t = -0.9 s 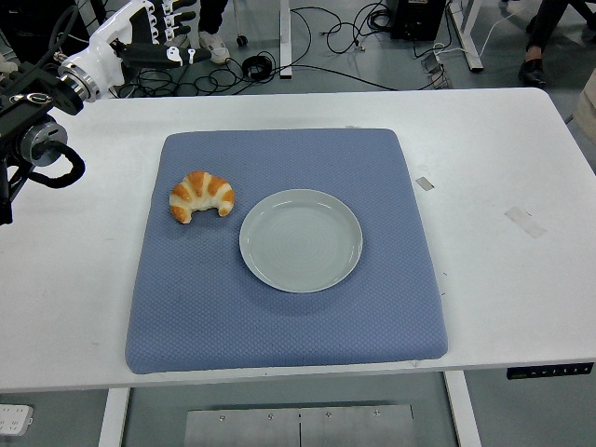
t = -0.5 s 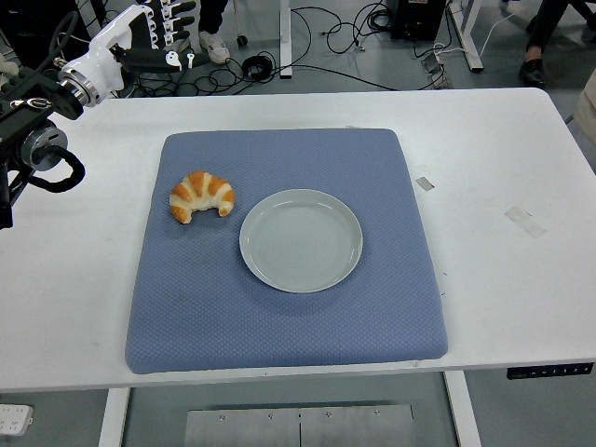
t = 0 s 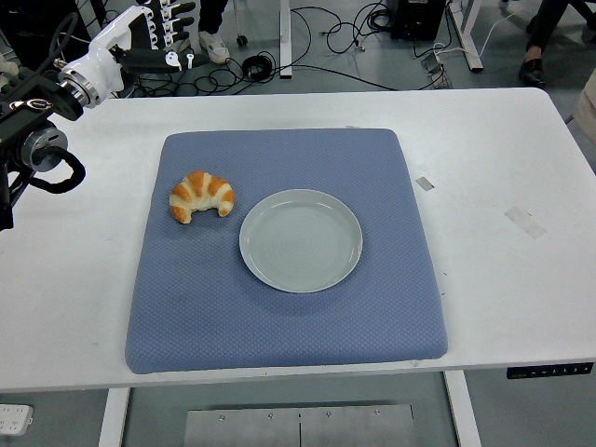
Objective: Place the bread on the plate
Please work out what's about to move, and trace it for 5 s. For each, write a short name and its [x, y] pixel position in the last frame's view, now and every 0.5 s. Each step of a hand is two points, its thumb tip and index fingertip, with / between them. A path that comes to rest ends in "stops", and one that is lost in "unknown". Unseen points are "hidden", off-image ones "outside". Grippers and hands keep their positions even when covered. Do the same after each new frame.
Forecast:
croissant: [201, 196] [201, 196] [201, 196] [201, 196] [201, 196] [201, 196] [201, 196] [202, 197] [198, 200] [211, 166] [276, 178]
white and black robot hand: [208, 60]/[195, 20] [218, 48]/[203, 6] [228, 74]/[234, 8] [211, 100]/[246, 29] [200, 158]/[241, 99] [181, 205]/[223, 154] [187, 212]/[225, 162] [195, 218]/[227, 180] [203, 205]/[225, 185] [216, 172]/[238, 150] [279, 183]/[307, 162]

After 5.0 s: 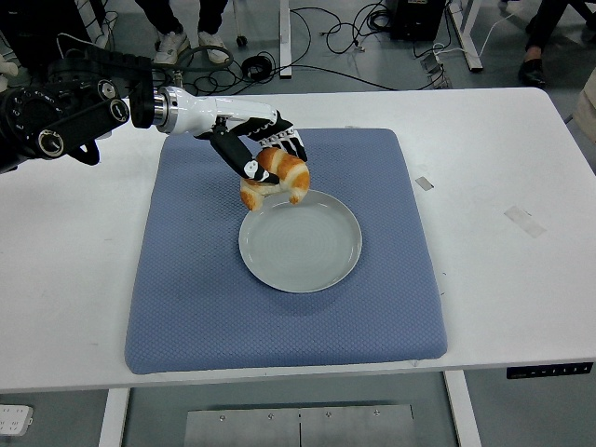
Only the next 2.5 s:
croissant: [276, 177] [284, 210] [285, 228] [298, 238] [303, 236] [303, 236]
white and black robot hand: [278, 182]/[306, 160] [287, 214]/[315, 195] [286, 227]/[318, 205] [283, 229]/[317, 199] [286, 206]/[326, 154] [290, 159]/[323, 94]

